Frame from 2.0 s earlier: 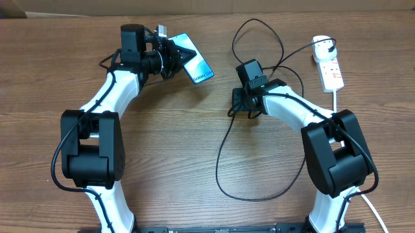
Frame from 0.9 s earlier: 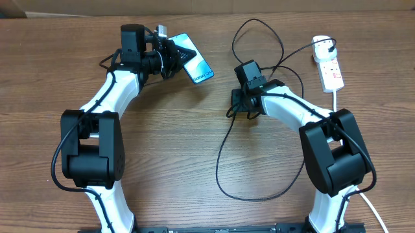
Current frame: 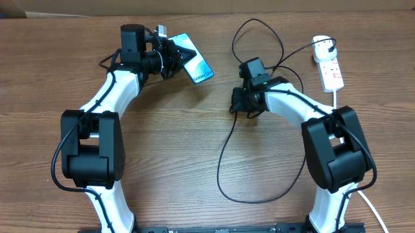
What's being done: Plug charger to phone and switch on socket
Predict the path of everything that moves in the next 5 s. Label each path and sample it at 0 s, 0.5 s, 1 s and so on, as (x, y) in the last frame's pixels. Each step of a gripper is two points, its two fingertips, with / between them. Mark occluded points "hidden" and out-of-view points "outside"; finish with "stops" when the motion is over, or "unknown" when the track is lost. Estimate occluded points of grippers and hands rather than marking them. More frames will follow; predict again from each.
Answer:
robot's right gripper: (238, 105)/(238, 105) (237, 100)/(237, 100) (236, 105)/(236, 105) (249, 112)/(252, 114) (243, 107)/(254, 113) (238, 113)/(247, 117) (243, 111)/(243, 111) (248, 112)/(249, 113) (250, 112)/(250, 112) (242, 114)/(242, 114) (228, 113)/(228, 113)

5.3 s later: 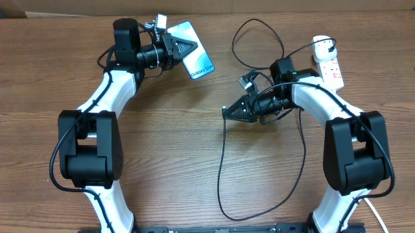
blue Galaxy smartphone: (191, 50) (193, 57) (195, 63) (197, 66) (202, 68) (203, 69) stops
robot's left gripper: (196, 46)/(196, 46) (198, 54)/(198, 54) (200, 59)/(200, 59) (202, 62)/(202, 62) (208, 65)/(208, 64) (208, 65)/(208, 65) (211, 66)/(211, 66) stops
robot's right gripper: (224, 117)/(224, 117) (213, 125)/(213, 125) (214, 123)/(214, 123) (215, 118)/(215, 118) (214, 114)/(214, 114) (213, 110)/(213, 110) stops

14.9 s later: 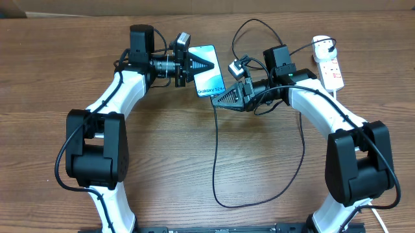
blue Galaxy smartphone: (207, 71) (206, 68) (206, 68) (205, 67) (206, 67) (206, 67) (207, 67) (216, 73) (225, 80) (221, 77) (216, 72)
robot's left gripper: (214, 68)/(214, 68) (213, 66)/(213, 66) (213, 66)/(213, 65) (213, 65)/(213, 65) (214, 65)/(214, 65) (214, 65)/(214, 65) (216, 65)/(216, 65) (220, 67)/(220, 66) (234, 79)/(234, 79) (229, 76)/(229, 76) (219, 67)/(219, 67)
robot's right gripper: (214, 103)/(214, 103) (214, 100)/(214, 100) (213, 100)/(213, 100) (213, 99)/(213, 99) (214, 97)/(214, 98) (214, 98)/(214, 98) (215, 97)/(215, 97) (216, 94)/(216, 99) (220, 89)/(223, 97) (224, 88)/(226, 96) (228, 87)/(231, 96)

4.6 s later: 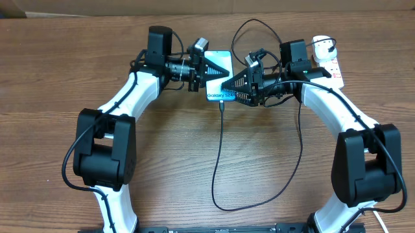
blue Galaxy smartphone: (220, 76) (215, 72) (210, 68) (210, 68) (210, 69) stops
robot's left gripper: (227, 74)/(227, 74) (218, 67)/(218, 67) (217, 66)/(217, 66) (217, 67)/(217, 67) (218, 67)/(218, 67) (218, 68)/(218, 68) (218, 68)/(218, 68) (218, 68)/(218, 68) (220, 70)/(220, 69) stops
robot's right gripper: (224, 88)/(227, 96) (228, 92)/(232, 101) (229, 102)/(234, 107) (220, 103)/(224, 107) (219, 102)/(222, 105) (216, 104)/(219, 107) (215, 104)/(217, 105) stops

